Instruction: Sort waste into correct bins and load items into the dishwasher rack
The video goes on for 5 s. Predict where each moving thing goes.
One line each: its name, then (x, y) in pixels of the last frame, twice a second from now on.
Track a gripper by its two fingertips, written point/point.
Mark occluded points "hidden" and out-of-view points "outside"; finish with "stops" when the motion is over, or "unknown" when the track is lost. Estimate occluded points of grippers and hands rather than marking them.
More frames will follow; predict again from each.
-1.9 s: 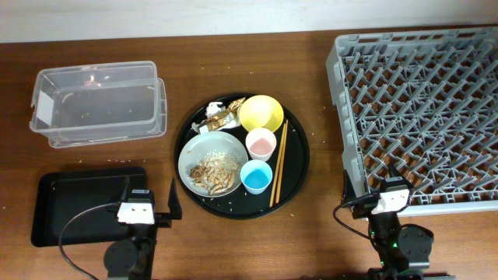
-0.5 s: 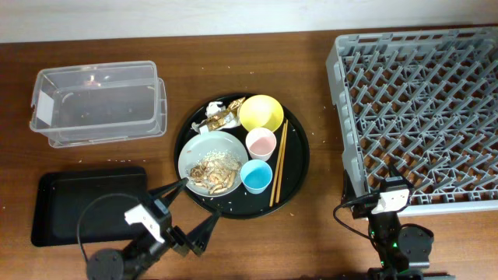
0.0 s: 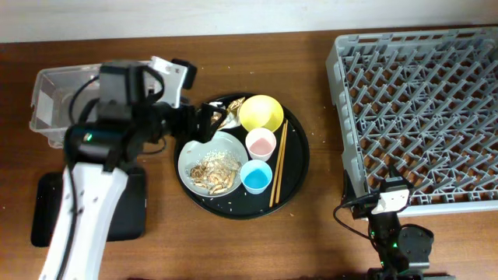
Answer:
gold foil wrapper: (223, 116) (223, 116) (223, 116) (219, 102) hidden (132, 110) (129, 107) stops
large white napkin: (221, 117) (221, 117) (221, 117) (222, 116) (222, 116) (222, 116) (222, 116) (222, 116) hidden (95, 109) (94, 112)
small white tissue scrap: (214, 109) hidden hidden hidden (213, 110) (213, 110) hidden hidden (214, 119) stops
robot's left gripper: (188, 101)/(224, 112) (194, 110)/(230, 119) (197, 126)/(221, 130) (209, 133)/(209, 133) (160, 91)/(160, 91) (109, 99)/(118, 66) (207, 110)/(233, 111) (207, 123)/(226, 124) (211, 96)/(211, 96) (84, 76)/(90, 68) (203, 89)/(228, 85)

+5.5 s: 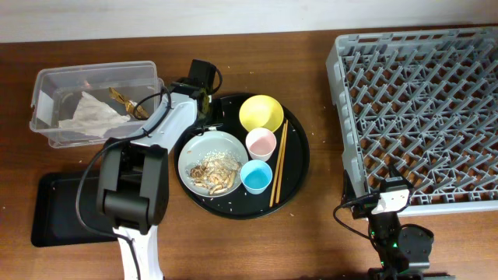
small white tissue scrap: (212, 121) (173, 119) (129, 117) (94, 115) stops
blue cup: (256, 177) (256, 177) (256, 177) (256, 177) hidden hidden hidden hidden (366, 85) (370, 92) (377, 105)
robot's left gripper: (202, 122)/(218, 119) (86, 64)/(87, 63) (80, 106)/(111, 76) (31, 184)/(44, 136) stops
robot's right gripper: (346, 171)/(387, 165) (346, 171)/(387, 165) (346, 171)/(386, 165) (346, 171)/(386, 165) (322, 185)/(352, 167) (306, 147)/(342, 139) (217, 191)/(246, 175) (231, 185)/(243, 180) (256, 142)/(256, 142) (409, 75)/(409, 75) (383, 107)/(383, 107)

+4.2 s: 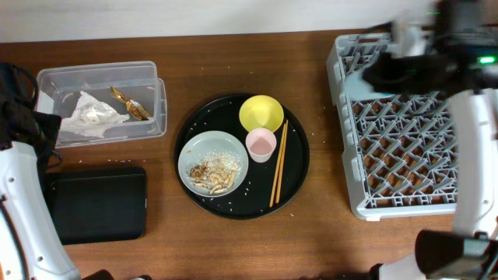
blue cup: (366, 85) (373, 97) (380, 110) (387, 122) (388, 124) stops
pink cup: (261, 145) (261, 145) (261, 145) (261, 145) (261, 145) (261, 145) (261, 145) (263, 132) (349, 110) (433, 99) (433, 110)
robot's right gripper: (356, 77)/(357, 77) (386, 106)/(386, 106) (384, 109)/(384, 109) (406, 127)/(407, 128) (386, 115)/(386, 115) (371, 91)/(371, 91) (234, 146)/(251, 139) (251, 151)/(251, 151) (437, 64)/(437, 64) (435, 95)/(436, 95) (432, 111)/(432, 111)

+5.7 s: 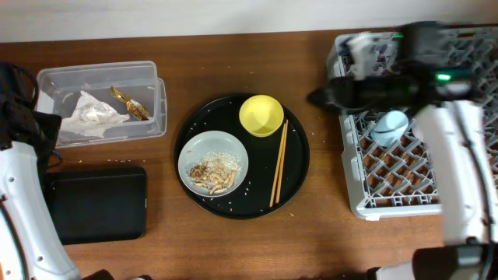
yellow bowl: (261, 115) (261, 115) (294, 98) (403, 77) (476, 95) (472, 106) (480, 123) (480, 126) (479, 128) stops
robot's right gripper: (309, 98)/(323, 96) (239, 124)/(259, 119) (249, 129)/(250, 129) (488, 84)/(488, 84) (478, 88)/(478, 88) (473, 93)/(473, 93) outside outside (496, 126)/(496, 126) (375, 93)/(387, 100) (267, 145)/(276, 146)

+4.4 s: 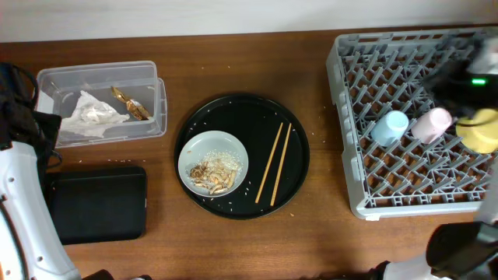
wooden chopstick: (281, 164) (281, 164) (281, 164) (281, 164) (281, 164) (294, 147) (316, 120) (338, 95) (355, 87) hidden (352, 104)
robot's right gripper: (423, 82)/(434, 94) (269, 142)/(276, 143) (267, 148)/(278, 150) (276, 150)/(276, 150) (287, 134)/(300, 137) (278, 158)/(287, 161) (282, 163)/(283, 163) (361, 86)/(362, 86) (347, 93)/(368, 92) (260, 126)/(282, 129) (270, 156)/(271, 156)

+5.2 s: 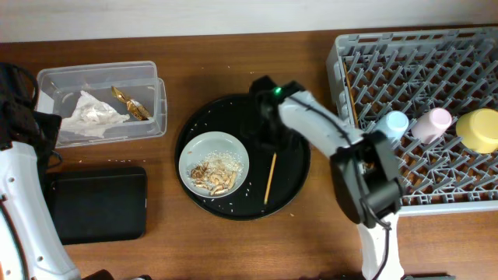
wooden chopstick: (273, 163) (364, 86) (354, 106) stops
grey plate with food scraps: (214, 165) (214, 165) (214, 165) (214, 165) (214, 165) (214, 165) (214, 165) (214, 165) (209, 166) (185, 170) (111, 172)
robot's left gripper: (31, 185)/(44, 137) (31, 185)/(44, 137) (31, 185)/(44, 137) (31, 185)/(44, 137) (34, 182)/(46, 134) (221, 137)/(263, 135) (238, 159)/(258, 156) (241, 159)/(253, 157) (246, 160)/(246, 160) (228, 163)/(228, 163) (133, 139)/(133, 139)
robot's right gripper: (275, 152)/(275, 152) (363, 75)/(364, 75) (274, 113)/(291, 112) (380, 77)/(422, 92) (421, 87)/(462, 110) stops

